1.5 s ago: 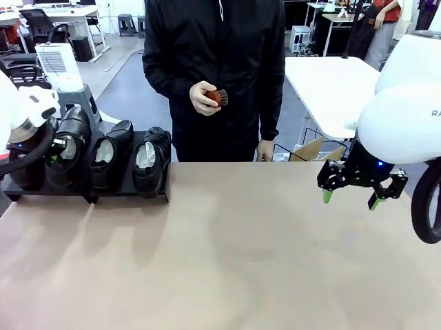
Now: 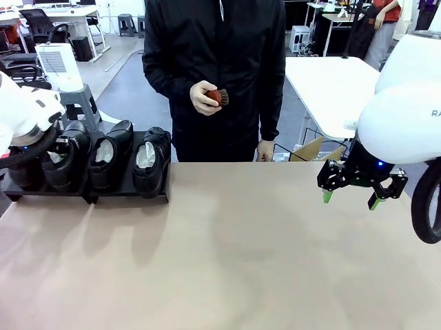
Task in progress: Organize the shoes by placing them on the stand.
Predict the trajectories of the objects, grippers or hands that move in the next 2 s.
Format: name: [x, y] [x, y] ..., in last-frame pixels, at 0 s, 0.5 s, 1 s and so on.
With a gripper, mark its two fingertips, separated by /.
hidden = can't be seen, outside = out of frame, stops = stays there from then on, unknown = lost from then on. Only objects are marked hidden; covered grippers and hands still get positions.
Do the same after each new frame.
robot's left gripper: [63, 154]/[40, 153] [63, 145]/[25, 140] [58, 143]/[19, 139] stops

